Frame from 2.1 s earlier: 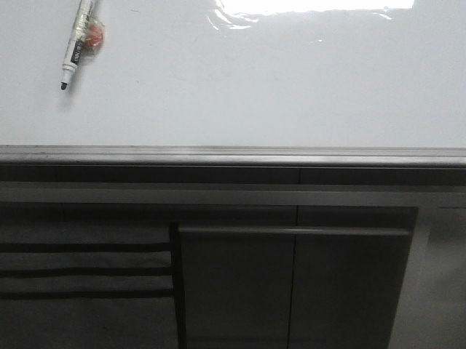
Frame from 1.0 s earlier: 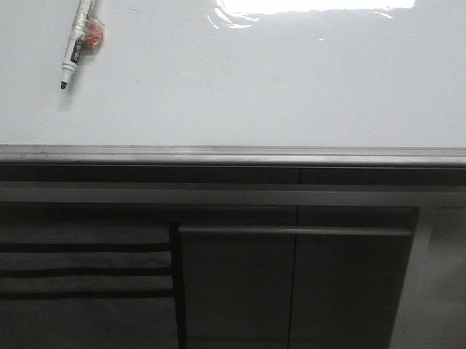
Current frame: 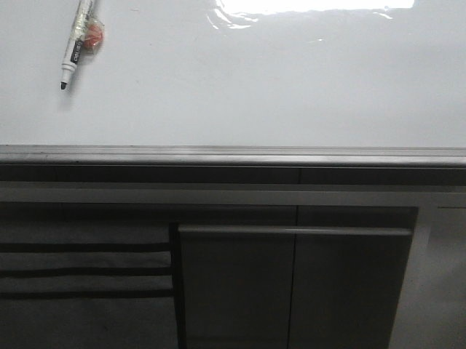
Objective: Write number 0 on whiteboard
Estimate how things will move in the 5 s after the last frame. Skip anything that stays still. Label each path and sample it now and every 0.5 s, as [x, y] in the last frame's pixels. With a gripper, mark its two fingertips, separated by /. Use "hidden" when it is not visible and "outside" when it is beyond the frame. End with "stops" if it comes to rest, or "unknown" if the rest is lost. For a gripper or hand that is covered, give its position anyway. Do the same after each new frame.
white marker with taped red magnet: [82, 36] [82, 36] [82, 36] [82, 36] [79, 34] [75, 29] [78, 18] [161, 45] [203, 52] [212, 46] [217, 44]
left gripper: outside [17, 22]/[0, 22] [91, 51]/[45, 49] [96, 56]/[63, 55] [88, 52]/[63, 50] [80, 48]/[58, 44] [73, 36]/[54, 27] [122, 86]/[106, 67] [157, 95]/[141, 74] [166, 88]/[150, 68] [170, 87]/[154, 67]
right gripper: outside outside outside outside outside outside outside outside [293, 33]/[283, 11] [267, 40]/[261, 17] [267, 38]/[261, 16]

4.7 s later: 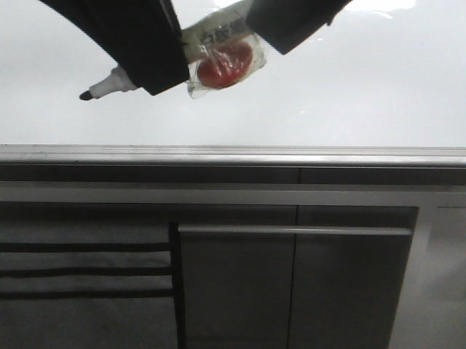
white marker with taped red magnet: [217, 42] [217, 45] [218, 38] [224, 15] [336, 44] [424, 72] [399, 49] [346, 52] [322, 53] [324, 42] [306, 13]
left gripper: [171, 85]/[155, 65] [170, 88]/[154, 68] [177, 55]/[161, 51] outside outside outside outside outside outside outside outside
right gripper: [267, 39]/[261, 16] [267, 38]/[261, 16] [272, 30]/[265, 9] [303, 4]/[291, 0] [391, 33]/[388, 26] [458, 64]/[462, 52] [431, 43]/[433, 30] [368, 43]/[378, 41] [338, 42]/[352, 44] [343, 33]/[357, 35] outside

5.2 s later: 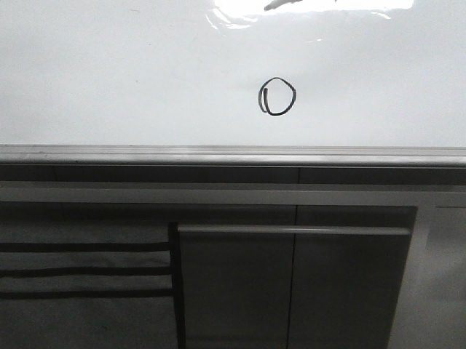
white marker with taped red magnet: [299, 1] [306, 4] [313, 4] [305, 2] [297, 1] [235, 11] [160, 24] [101, 35] [101, 37] [102, 41] [102, 49]
left gripper: outside [137, 51]/[137, 7] [242, 62]/[230, 18] [240, 55]/[227, 17] [239, 48]/[225, 15] [199, 48]/[185, 35] [149, 50]/[135, 60] [110, 51]/[96, 80] [111, 53]/[97, 83] [111, 53]/[99, 86] [108, 42]/[103, 85]

